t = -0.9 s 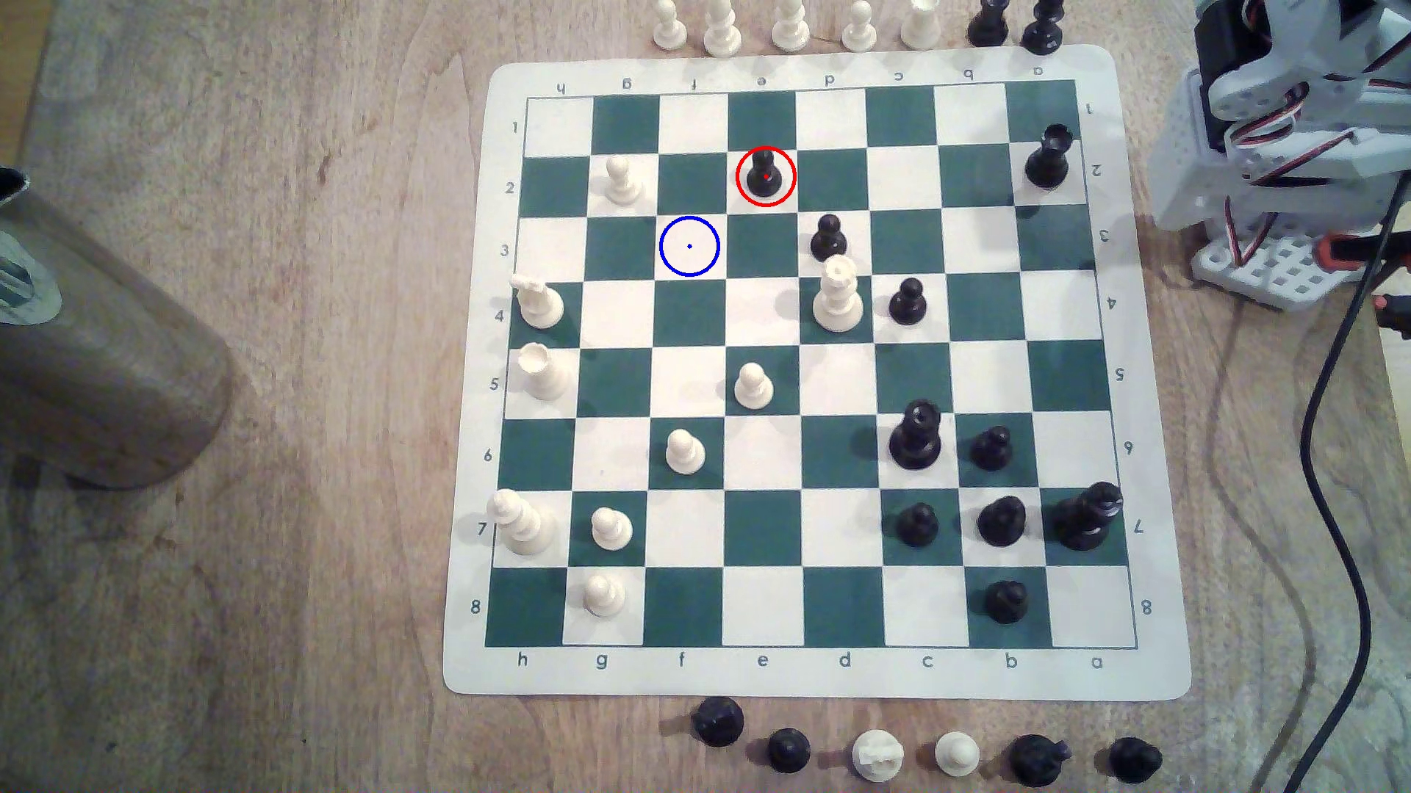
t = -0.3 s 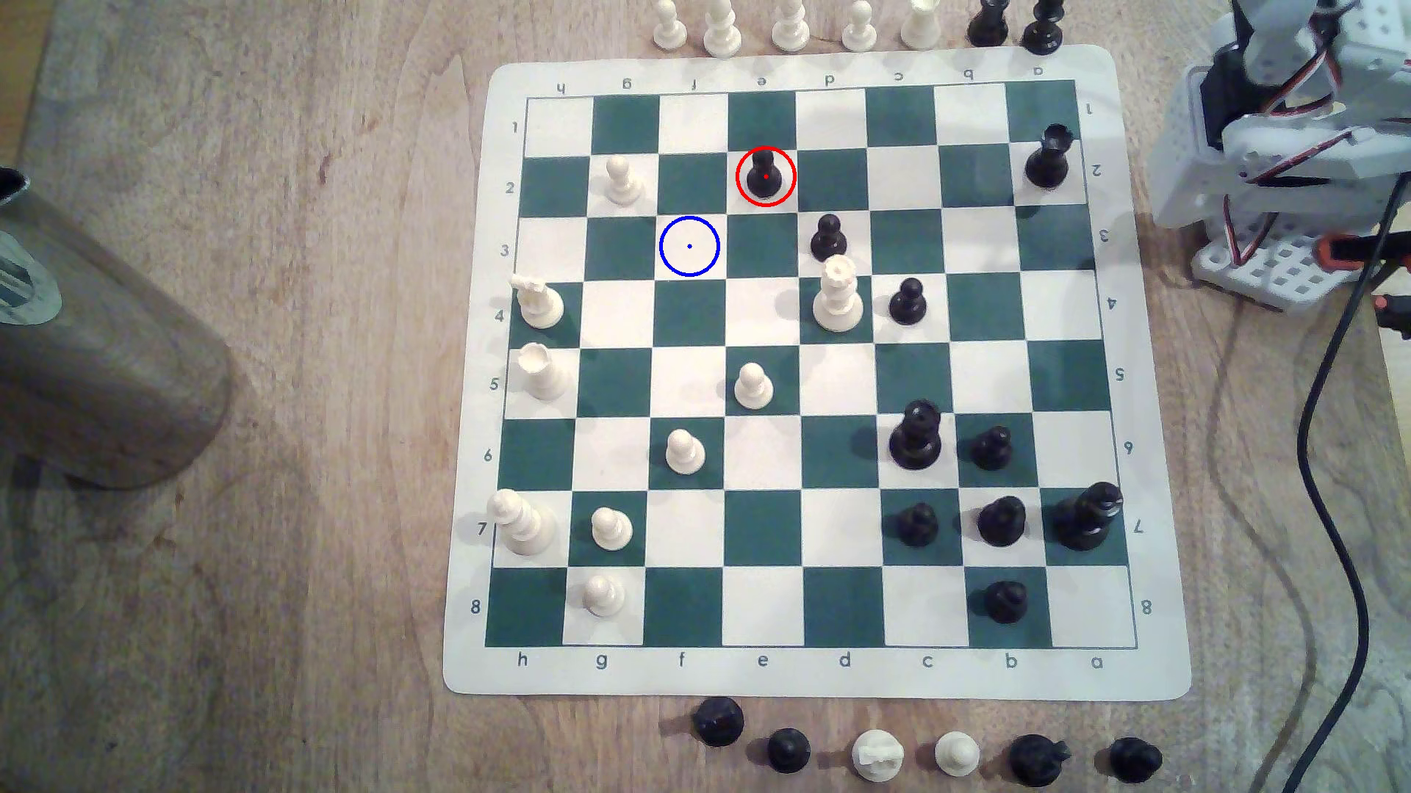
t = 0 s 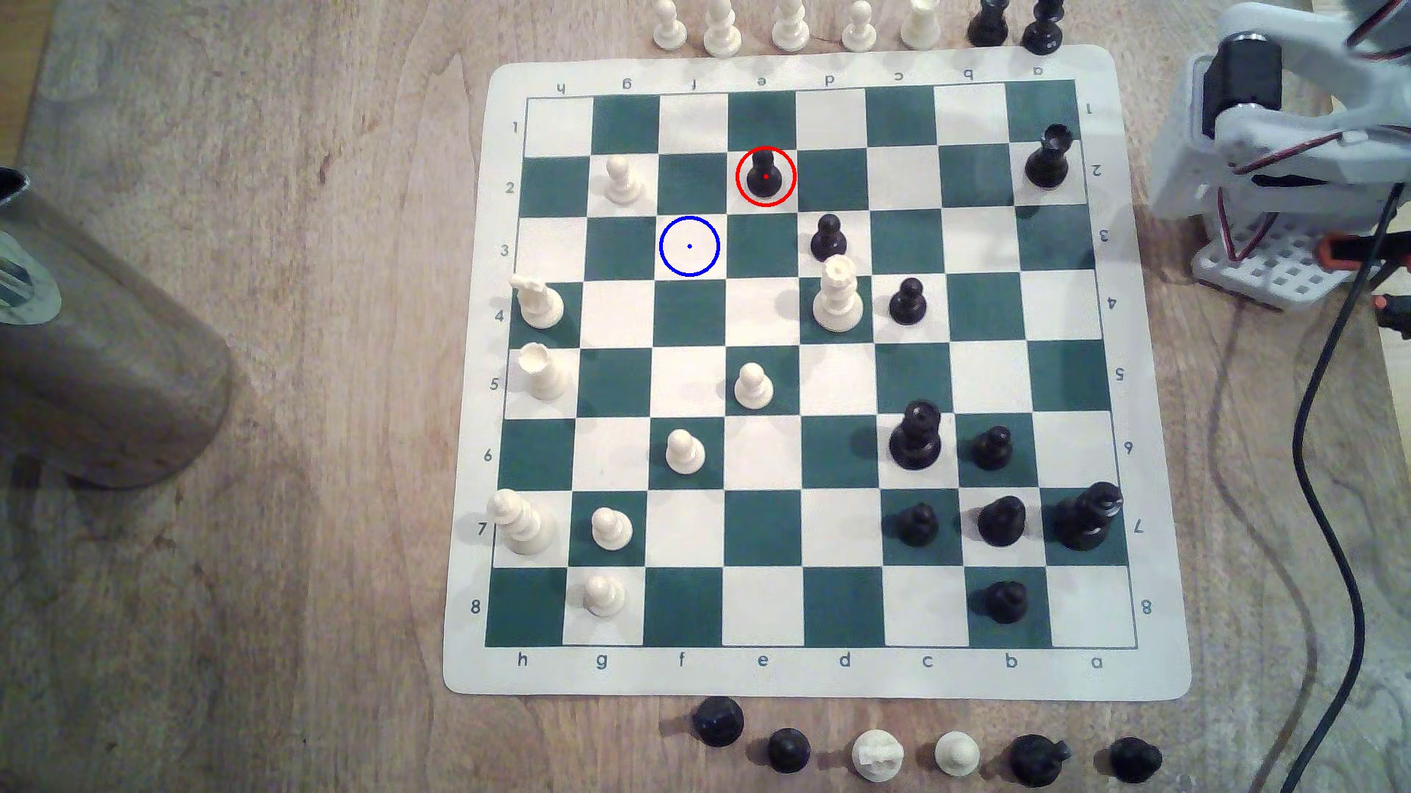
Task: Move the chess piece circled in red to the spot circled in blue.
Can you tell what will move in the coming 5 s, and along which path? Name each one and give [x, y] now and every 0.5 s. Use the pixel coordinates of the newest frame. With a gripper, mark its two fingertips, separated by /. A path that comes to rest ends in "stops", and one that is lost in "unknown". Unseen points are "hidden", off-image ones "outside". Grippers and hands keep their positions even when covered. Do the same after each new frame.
black pawn: [763, 172] [763, 172] [763, 172] [763, 172] [763, 172] [763, 172] [763, 172] [763, 172] [763, 174] [765, 176] [780, 143]
gripper: outside outside [861, 63]/[870, 7] [808, 93]/[823, 43] [782, 134]/[794, 89] [758, 155]/[769, 121] [753, 180]/[762, 147] [744, 178]/[751, 151] [748, 186]/[754, 163] [748, 185]/[751, 175] [766, 150]/[769, 139]

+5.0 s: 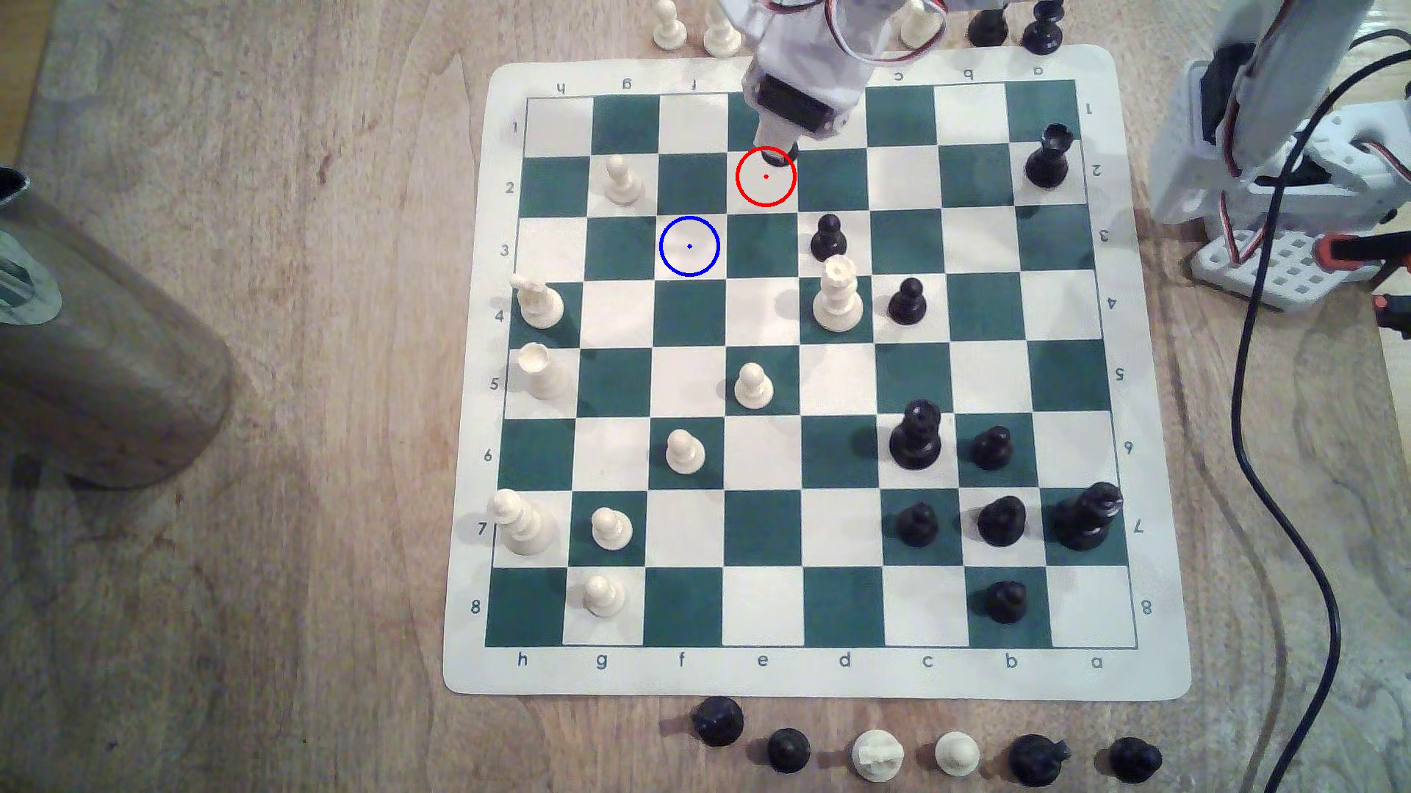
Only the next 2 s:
black pawn: [780, 143] [711, 200] [692, 240] stops
gripper: [766, 150]/[769, 139] [696, 206]/[698, 194] [672, 248]/[674, 236] [678, 255]/[680, 244] [681, 250]/[686, 225]

